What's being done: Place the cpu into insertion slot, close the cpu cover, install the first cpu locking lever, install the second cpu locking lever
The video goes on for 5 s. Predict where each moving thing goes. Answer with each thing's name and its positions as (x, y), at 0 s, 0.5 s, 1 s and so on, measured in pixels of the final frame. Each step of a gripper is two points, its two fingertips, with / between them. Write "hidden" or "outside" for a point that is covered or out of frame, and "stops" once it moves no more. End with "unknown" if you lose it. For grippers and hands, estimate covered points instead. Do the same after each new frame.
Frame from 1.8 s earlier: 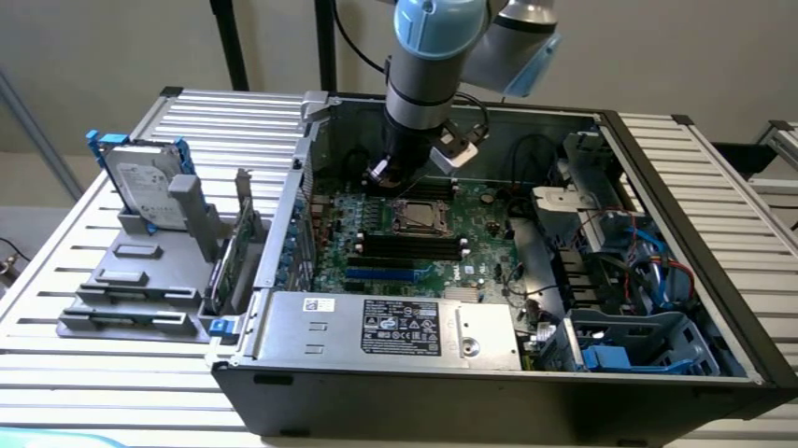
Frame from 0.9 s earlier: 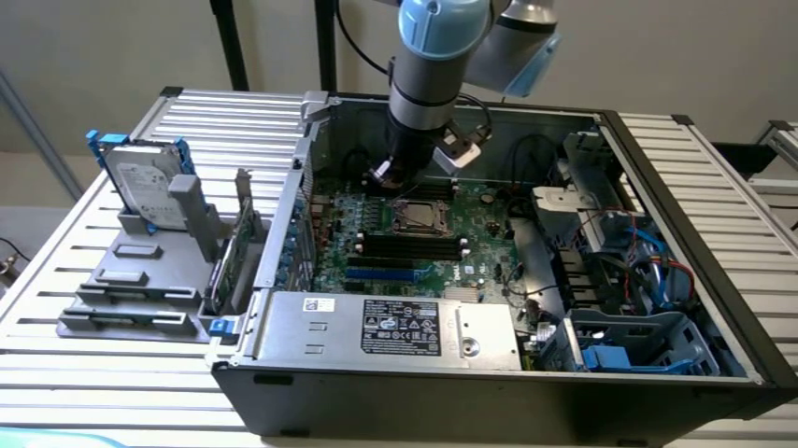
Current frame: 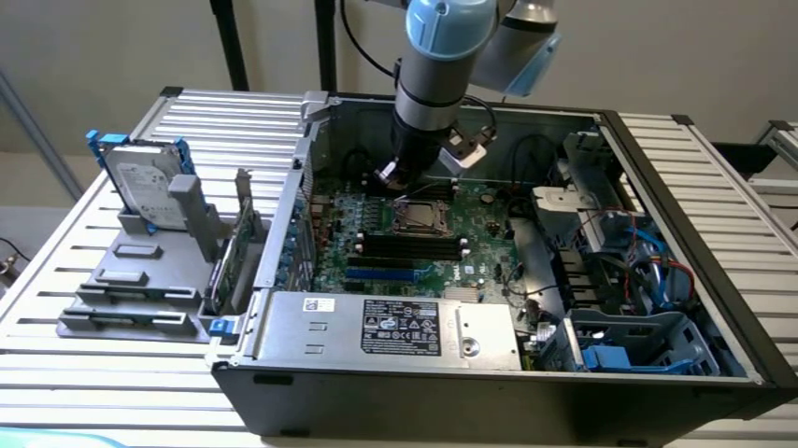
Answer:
gripper: (405, 194)/(405, 193) (405, 194)/(405, 194) (405, 195)/(406, 194) (409, 195)/(409, 195) (411, 197)/(411, 197) (412, 199)/(412, 199) (413, 200)/(413, 200) (416, 200)/(416, 200) (420, 201)/(421, 201) stops

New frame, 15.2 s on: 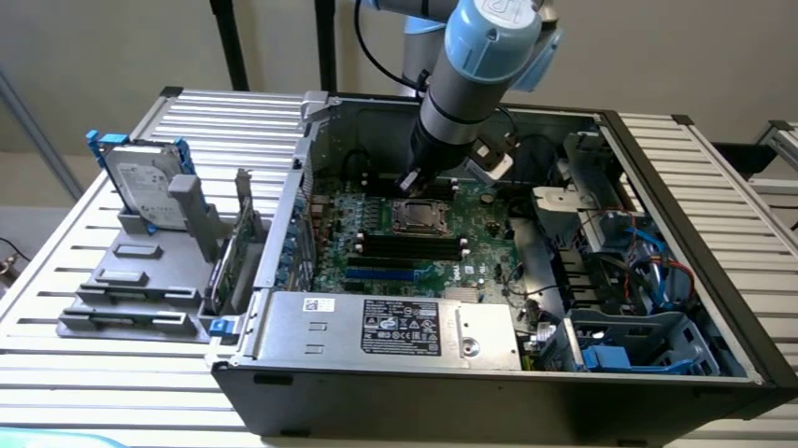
gripper: (418, 195)/(418, 195) (418, 195)/(418, 195) (418, 198)/(418, 197) (416, 201)/(416, 201) (414, 204)/(414, 204) (414, 205)/(414, 205) (415, 204)/(415, 204) (409, 209)/(409, 209) (405, 211)/(405, 211) (400, 216)/(400, 216) (397, 219)/(398, 219)

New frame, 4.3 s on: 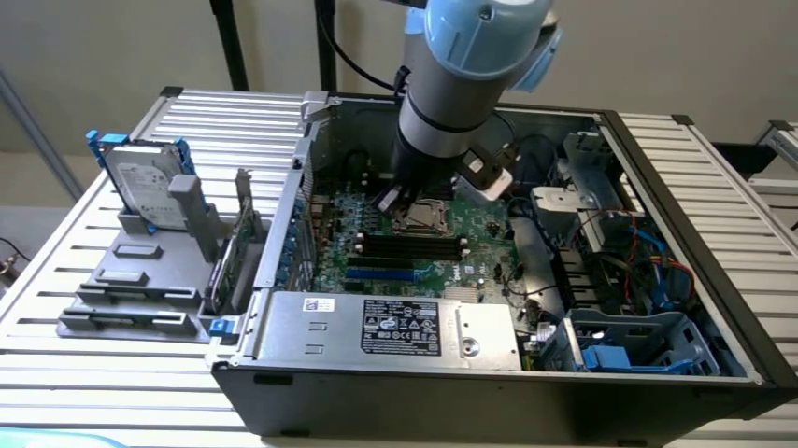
gripper: (402, 214)/(402, 214) (399, 218)/(399, 218) (395, 221)/(395, 221) (391, 222)/(392, 222) (390, 223)/(391, 223) (389, 225)/(390, 225) stops

